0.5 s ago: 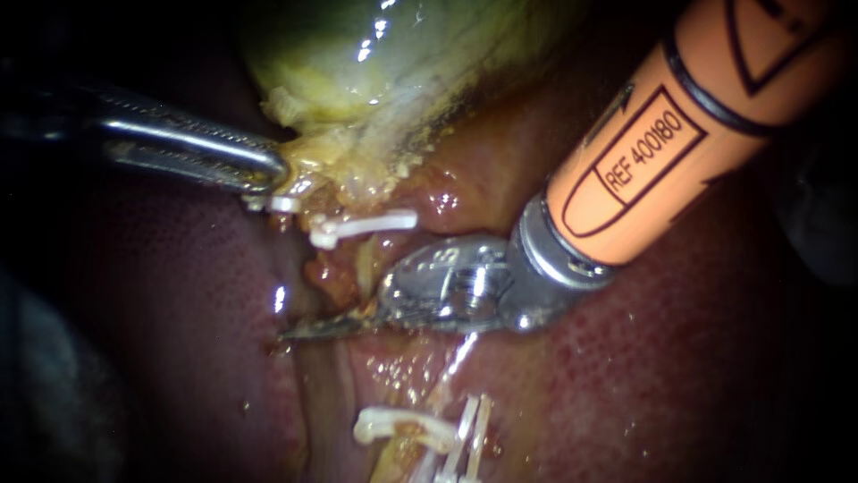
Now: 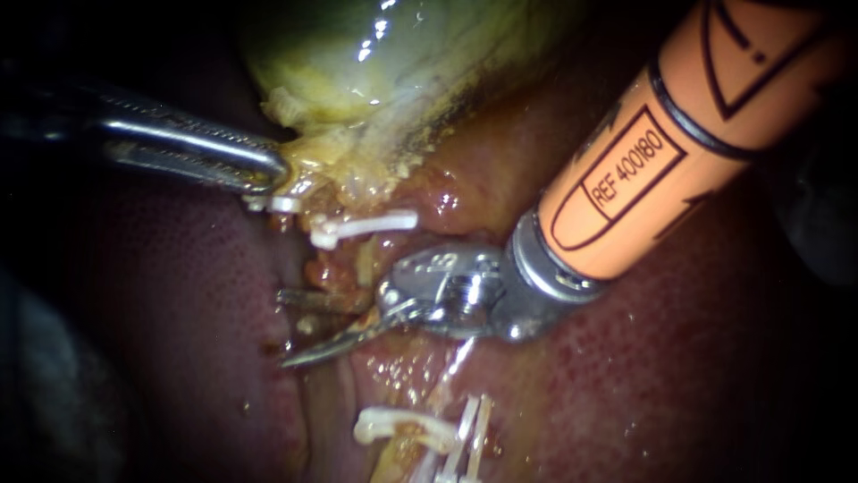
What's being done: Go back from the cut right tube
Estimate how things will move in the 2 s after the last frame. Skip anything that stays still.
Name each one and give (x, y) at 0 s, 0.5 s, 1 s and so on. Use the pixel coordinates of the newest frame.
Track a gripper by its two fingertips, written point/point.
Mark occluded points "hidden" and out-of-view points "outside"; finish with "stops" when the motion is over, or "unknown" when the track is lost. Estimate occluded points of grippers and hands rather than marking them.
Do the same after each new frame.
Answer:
left gripper (forceps): (288, 169)/(279, 188) (288, 169)/(279, 188) (286, 168)/(277, 186) (288, 170)/(279, 189) (346, 201)/(337, 219)
right gripper (scissors): (276, 295)/(280, 364) (353, 305)/(354, 382) (511, 229)/(509, 318) (552, 217)/(559, 309) (550, 218)/(557, 310)

